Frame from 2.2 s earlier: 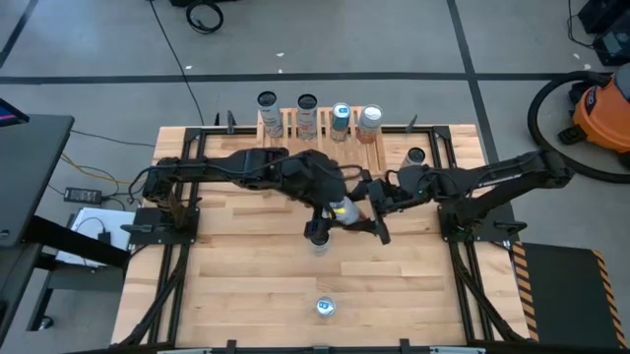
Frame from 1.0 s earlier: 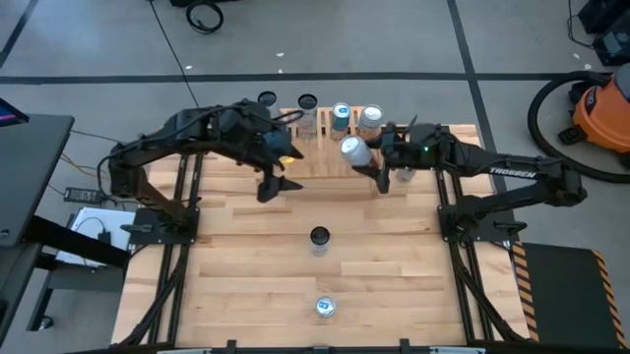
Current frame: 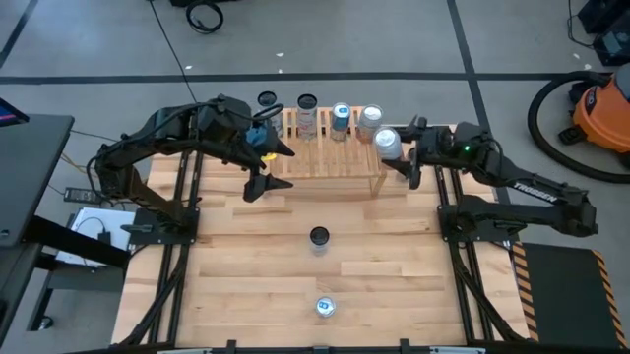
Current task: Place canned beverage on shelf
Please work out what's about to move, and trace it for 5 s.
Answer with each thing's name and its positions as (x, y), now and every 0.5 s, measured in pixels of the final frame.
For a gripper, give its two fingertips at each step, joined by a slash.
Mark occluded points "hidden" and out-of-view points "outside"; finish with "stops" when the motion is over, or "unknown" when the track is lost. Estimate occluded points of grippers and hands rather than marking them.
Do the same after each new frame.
silver and orange can: (389, 147) (384, 157) (381, 155) (373, 154) stops
robot's right gripper: (381, 159)/(385, 138) (377, 167)/(380, 146) (373, 163)/(378, 143) (367, 163)/(371, 143) (367, 161)/(372, 141) (367, 160)/(373, 137) (373, 154)/(380, 131) (372, 156)/(377, 136) (372, 159)/(375, 140) (370, 155)/(371, 137) (369, 159)/(370, 138)

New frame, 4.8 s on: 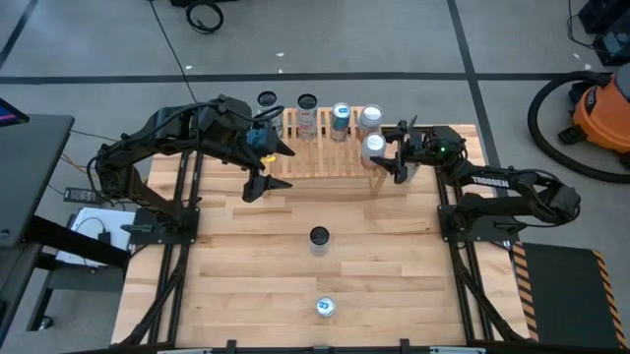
robot's right gripper: (370, 158)/(370, 138) (369, 160)/(370, 137) (374, 155)/(375, 131) (384, 160)/(380, 136) (382, 158)/(381, 134) (378, 153)/(381, 132) (385, 152)/(389, 130) (393, 140)/(398, 118) (388, 119)/(398, 104) (378, 132)/(390, 117) (372, 144)/(386, 128)

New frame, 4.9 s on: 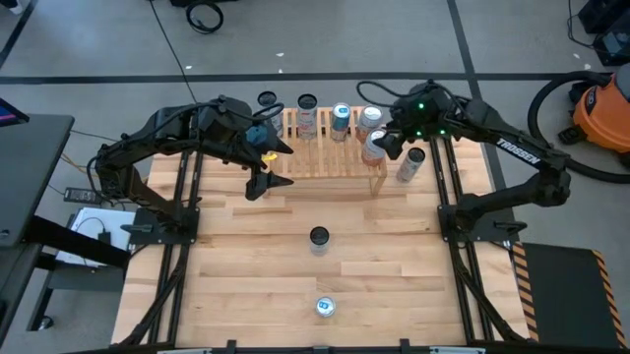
robot's right gripper: (372, 143)/(386, 127) (372, 149)/(385, 131) (375, 150)/(384, 135) (376, 157)/(378, 139) (380, 160)/(379, 142) (381, 161)/(379, 142) (381, 161)/(379, 140) (378, 155)/(379, 132) (380, 157)/(379, 134) (379, 156)/(379, 133) (379, 149)/(381, 126)

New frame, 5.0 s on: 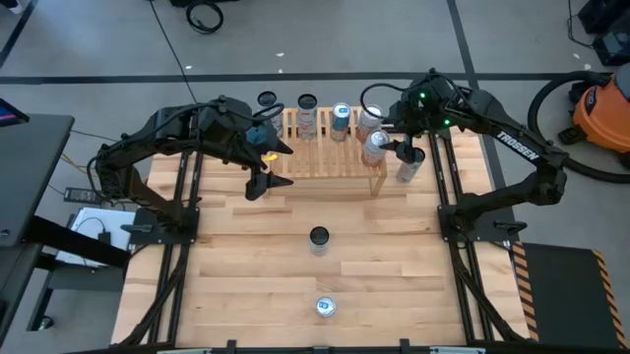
robot's right gripper: (379, 149)/(381, 126) (376, 140)/(388, 125) (372, 146)/(386, 130) (374, 151)/(384, 136) (376, 156)/(379, 138) (378, 158)/(378, 138) (376, 156)/(376, 134) (375, 153)/(376, 128) (382, 153)/(384, 128) (397, 176)/(401, 152) (397, 186)/(406, 161)

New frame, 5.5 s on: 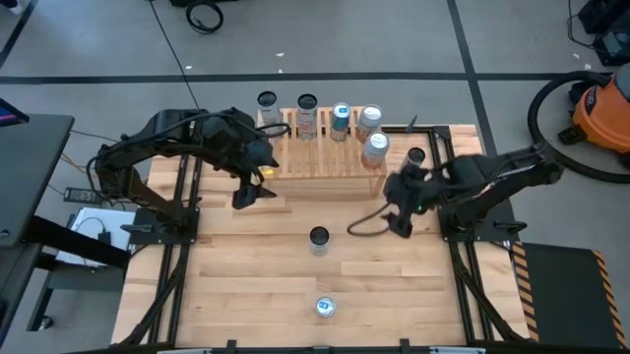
robot's left gripper: (278, 167)/(276, 195) (276, 188)/(277, 214) (291, 212)/(289, 237) (292, 228)/(287, 255) stops
robot's right gripper: (382, 218)/(390, 192) (369, 254)/(373, 227) (361, 286)/(356, 257) (355, 302)/(346, 274) (352, 309)/(341, 281) (349, 309)/(341, 281) (346, 311)/(336, 282) (343, 308)/(333, 279) (336, 310)/(324, 280) (334, 324)/(321, 295) (331, 327)/(319, 299)

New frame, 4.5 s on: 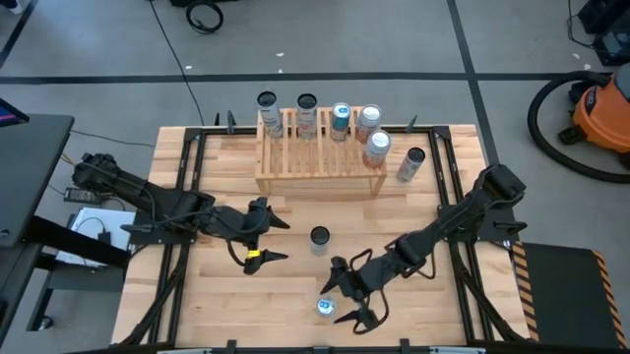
silver can with blue tab: (325, 306) (325, 304) (327, 304) (327, 304) (327, 303) (326, 302) (325, 301) (324, 300) (324, 289) (328, 243) (331, 195)
white can with black top: (319, 241) (319, 241) (319, 241) (319, 241) (319, 241) (319, 241) (319, 241) (319, 241) (319, 241) (321, 237) (325, 220)
robot's left gripper: (289, 228)/(288, 256) (289, 228)/(287, 256) (289, 228)/(287, 256) (289, 228)/(287, 256) (289, 228)/(287, 256) (289, 228)/(287, 256) (289, 226)/(288, 254) (289, 226)/(288, 254) (289, 224)/(290, 252) (292, 213)/(295, 240) (293, 193)/(299, 217)
robot's right gripper: (334, 324)/(321, 295) (331, 327)/(319, 299) (335, 325)/(321, 296) (333, 316)/(322, 288) (332, 316)/(324, 288) (328, 315)/(321, 287) (326, 313)/(321, 289) (322, 314)/(318, 296) (318, 309)/(316, 291) (320, 253)/(323, 235) (323, 199)/(330, 184)

